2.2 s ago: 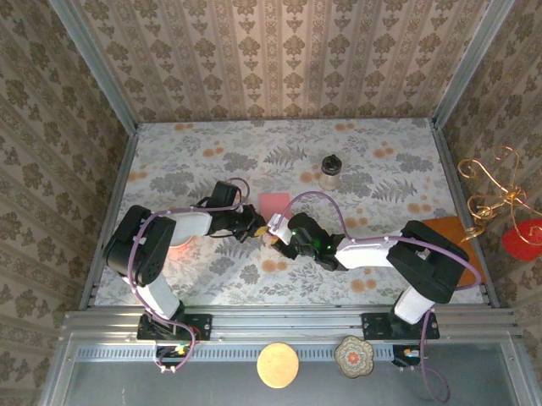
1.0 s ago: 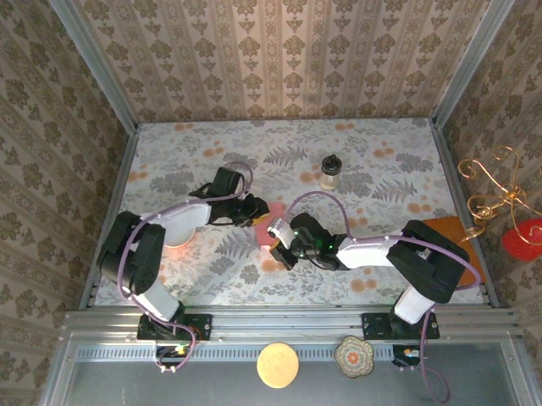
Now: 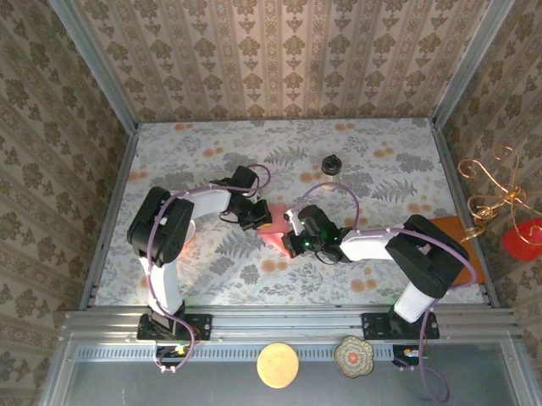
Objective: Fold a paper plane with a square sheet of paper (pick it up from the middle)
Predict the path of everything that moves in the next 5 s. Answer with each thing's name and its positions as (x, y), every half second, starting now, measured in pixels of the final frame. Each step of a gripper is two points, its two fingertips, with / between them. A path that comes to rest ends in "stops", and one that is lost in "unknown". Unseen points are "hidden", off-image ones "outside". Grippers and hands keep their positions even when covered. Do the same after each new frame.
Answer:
robot's left gripper: (269, 225)/(271, 224) (270, 224)/(271, 224) (270, 216)/(273, 215) (269, 219)/(270, 219) (269, 219)/(270, 219) (269, 219)/(270, 219) (269, 219)/(270, 219) (269, 219)/(270, 219) (264, 214)/(268, 212) (273, 230)/(275, 229) (273, 232)/(275, 231)

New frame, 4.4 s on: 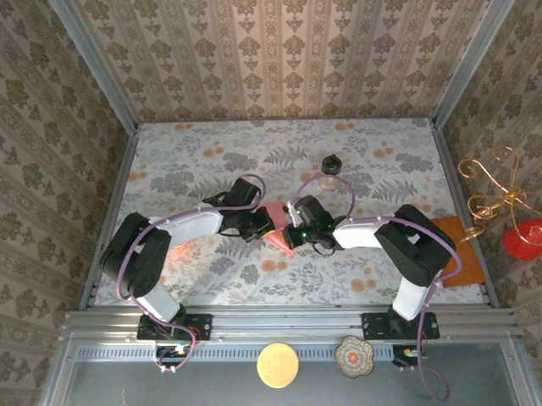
robot's right gripper: (285, 233)/(286, 233) (286, 233)/(286, 233) (286, 233)/(286, 233) (286, 233)/(286, 233) (286, 233)/(286, 233) (289, 229)/(297, 227) (284, 240)/(285, 240) (278, 243)/(279, 242) (281, 245)/(282, 245) stops

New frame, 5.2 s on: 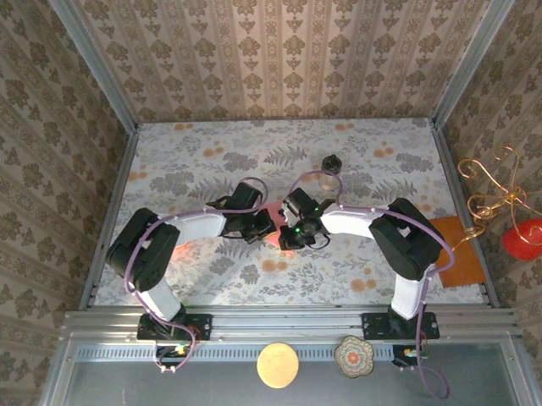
robot's left gripper: (273, 232)/(275, 231) (271, 236)/(272, 236) (270, 236)/(271, 236) (270, 236)/(271, 236) (270, 236)/(271, 236) (270, 236)/(271, 236) (279, 237)/(280, 236) (278, 241)/(279, 241) (263, 231)/(263, 230) (251, 219)/(252, 218) (258, 232)/(264, 228)
robot's right gripper: (284, 246)/(284, 246) (284, 246)/(285, 246) (289, 248)/(290, 248) (294, 252)/(296, 252) (286, 244)/(288, 244) (286, 249)/(287, 249) (286, 249)/(287, 249) (287, 250)/(288, 250) (288, 251)/(289, 251) (284, 244)/(290, 245) (280, 234)/(287, 235)

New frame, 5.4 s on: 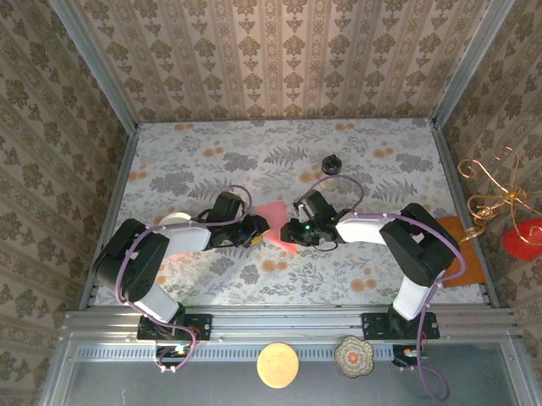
pink paper sheet: (274, 224) (274, 222) (275, 222) (275, 222) (276, 222) (275, 221) (269, 216) (267, 215) stops
robot's left gripper: (262, 236)/(269, 229) (262, 235)/(270, 227) (265, 229)/(270, 223) (266, 227)/(270, 222) (269, 225)/(272, 222) (270, 228)/(271, 227) (264, 220)/(265, 219) stops
robot's right gripper: (283, 236)/(290, 237) (284, 235)/(290, 236) (284, 235)/(290, 236) (284, 235)/(290, 236) (285, 234)/(291, 235) (285, 234)/(291, 235) (290, 223)/(300, 222) (278, 238)/(288, 233) (276, 236)/(285, 230) stops

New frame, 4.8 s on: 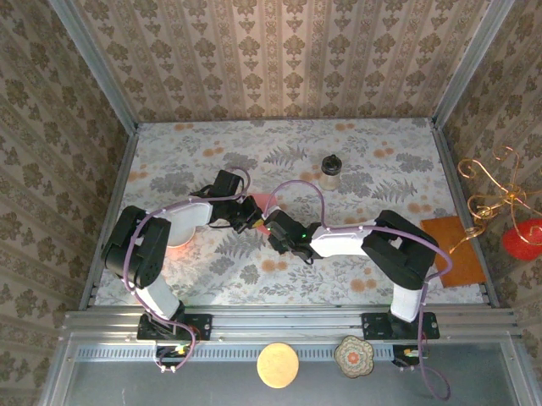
pink paper sheet: (266, 215) (263, 217) (260, 219) (257, 221) (256, 222) (257, 222) stops
robot's left gripper: (264, 220)/(264, 219) (263, 221)/(265, 219) (242, 217)/(248, 210) (241, 229)/(248, 222) (249, 231)/(258, 224) (251, 229)/(260, 222) stops
robot's right gripper: (277, 234)/(283, 229) (279, 233)/(283, 230) (277, 236)/(279, 234) (273, 236)/(276, 235) (271, 236)/(273, 235) (271, 236)/(273, 235) (269, 237)/(276, 234) (272, 236)/(280, 234) (269, 235)/(276, 234) (271, 226)/(279, 224) (271, 234)/(277, 233)

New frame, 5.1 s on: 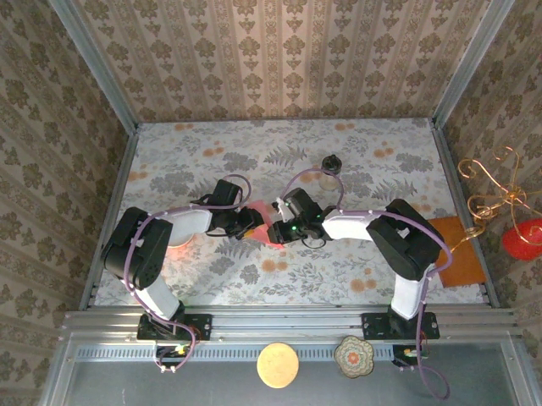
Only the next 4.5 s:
robot's left gripper: (253, 231)/(262, 225) (253, 231)/(262, 225) (253, 231)/(262, 224) (251, 221)/(261, 214) (261, 222)/(265, 219) (266, 223)/(268, 221) (268, 219)/(271, 217) stops

